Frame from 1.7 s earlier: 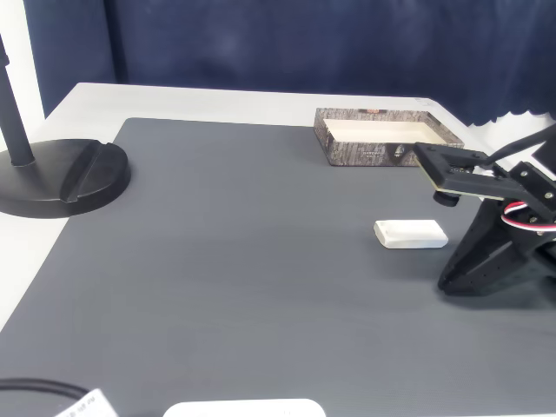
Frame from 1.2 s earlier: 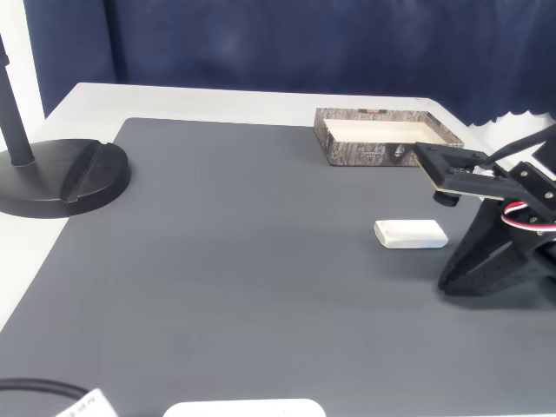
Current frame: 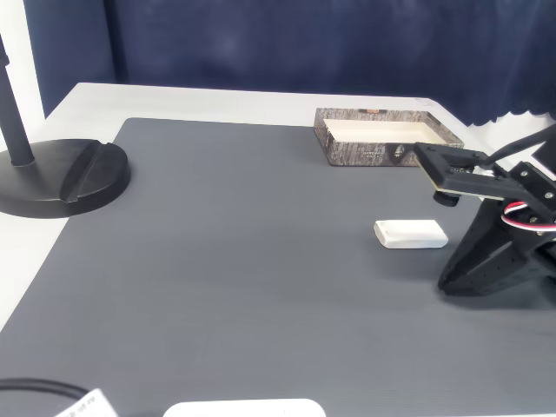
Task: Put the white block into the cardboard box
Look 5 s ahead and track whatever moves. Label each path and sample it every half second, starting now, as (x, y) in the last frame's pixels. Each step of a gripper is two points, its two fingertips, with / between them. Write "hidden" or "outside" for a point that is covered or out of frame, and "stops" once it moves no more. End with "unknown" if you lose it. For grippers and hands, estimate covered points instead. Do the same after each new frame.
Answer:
black robot gripper: (440, 286)/(447, 292) (441, 286)/(447, 293) (443, 273)/(449, 279) (445, 250)/(451, 257) (447, 228)/(453, 234) (432, 215)/(438, 221) (416, 206)/(422, 214) (409, 201)/(419, 217) (402, 196)/(416, 220) (400, 197)/(419, 227) (400, 202)/(425, 236)

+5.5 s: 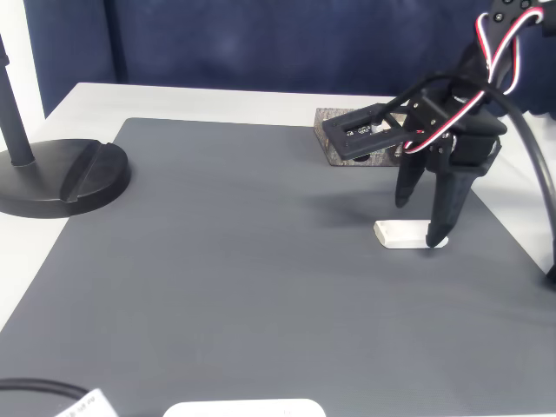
white block: (411, 234) (411, 234) (411, 234) (411, 234) (412, 234) (413, 235) (415, 222) (415, 188) (415, 154) (408, 142) (398, 135)
black robot gripper: (400, 206)/(431, 246) (395, 210)/(427, 249) (395, 213)/(426, 252) (396, 217)/(426, 255) (399, 219)/(424, 255) (403, 221)/(423, 252) (407, 209)/(421, 237) (409, 177)/(419, 201) (411, 144)/(418, 166) (403, 133)/(410, 152) (394, 127)/(401, 144)

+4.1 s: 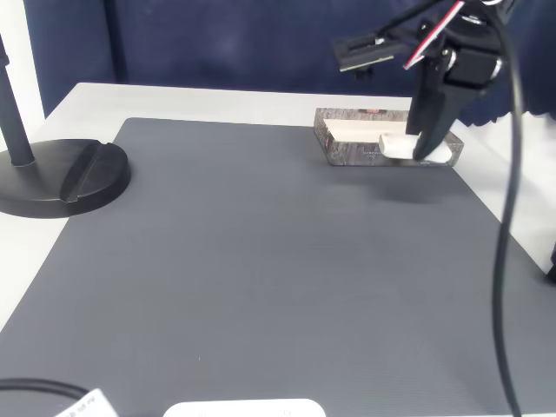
white block: (415, 148) (406, 140) (396, 133) (387, 126) (381, 133) (376, 138) stops
black robot gripper: (411, 137)/(418, 159) (401, 131)/(408, 151) (392, 126)/(399, 143) (382, 120)/(389, 135) (376, 126)/(384, 141) (371, 131)/(379, 146) (369, 131)/(378, 149) (370, 116)/(382, 138) (372, 100)/(387, 127) (373, 84)/(391, 116) (375, 72)/(389, 93)

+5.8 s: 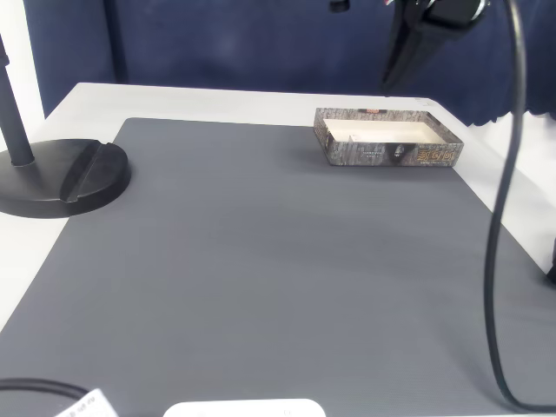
black robot gripper: (383, 83)/(387, 89) (406, 132)/(411, 138) (426, 181)/(433, 186) (442, 229)/(450, 236) (450, 258)/(458, 265) (451, 272)/(460, 279) (449, 279)/(457, 285) (446, 286)/(454, 292) stops

